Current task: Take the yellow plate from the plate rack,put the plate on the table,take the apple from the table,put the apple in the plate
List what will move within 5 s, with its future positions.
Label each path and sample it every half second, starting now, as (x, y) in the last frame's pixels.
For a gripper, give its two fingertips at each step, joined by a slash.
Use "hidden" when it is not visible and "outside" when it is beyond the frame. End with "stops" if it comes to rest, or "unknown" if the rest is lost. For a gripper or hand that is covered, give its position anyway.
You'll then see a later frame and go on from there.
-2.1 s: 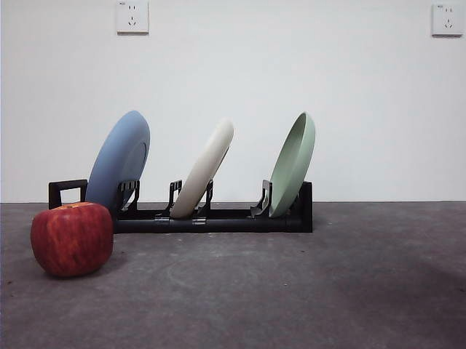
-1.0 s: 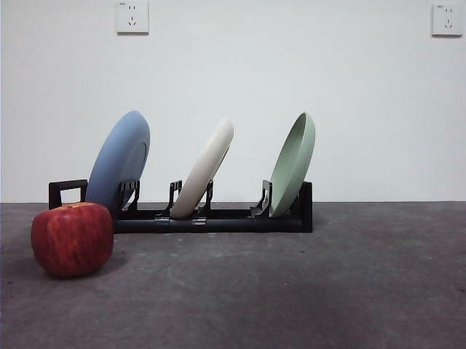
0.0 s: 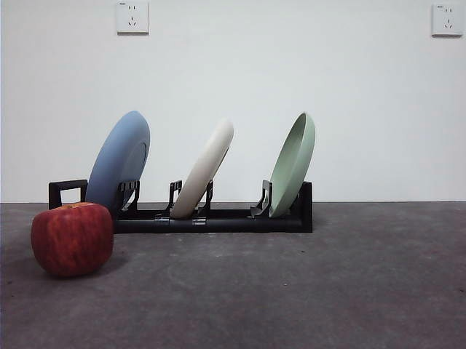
cream plate: (202, 168) (202, 168) (202, 168) (202, 168) (202, 168) (203, 166) (196, 107) (190, 21) (226, 84) (224, 220) (230, 258)
left gripper: outside outside (136, 8)/(180, 3) (194, 99)/(236, 80) (207, 141)/(238, 132) (225, 131)/(232, 131) (225, 127)/(233, 127) outside (249, 65)/(255, 71) (248, 230)/(255, 240) (250, 290)/(256, 308)

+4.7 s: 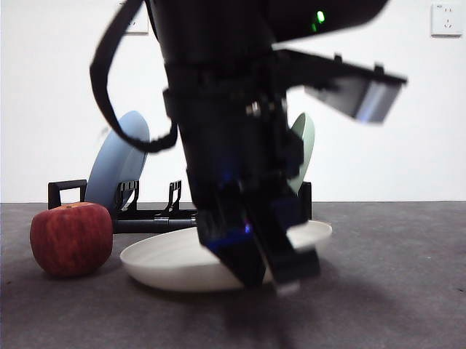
cream plate: (226, 257) (232, 260) (232, 265) stops
red apple: (72, 239) (72, 239) (72, 239) (72, 239) (72, 239) (72, 239) (72, 239) (72, 239) (72, 239) (65, 236) (165, 72)
left gripper: (249, 275)/(256, 287) (251, 295)/(257, 316) (230, 86)/(237, 98) outside outside outside outside outside outside outside outside
right gripper: outside outside outside outside (237, 0)/(297, 25) (139, 39)/(211, 73) (42, 119)/(127, 148) (16, 206)/(108, 213) (21, 243)/(116, 244) (20, 237)/(104, 237) (129, 70)/(201, 75)

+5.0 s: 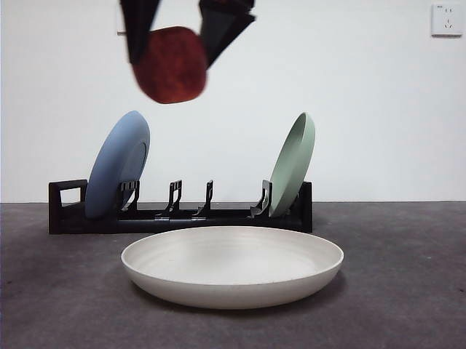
red apple: (170, 65) (228, 188) (235, 226) (236, 235) (236, 233) (233, 234) stops
right gripper: (133, 63)/(205, 68) (194, 194)/(259, 181) (201, 234)/(266, 221) (201, 241)/(267, 231) (198, 230)/(275, 226) (246, 93)/(319, 118) (273, 18)/(343, 59) outside outside outside outside

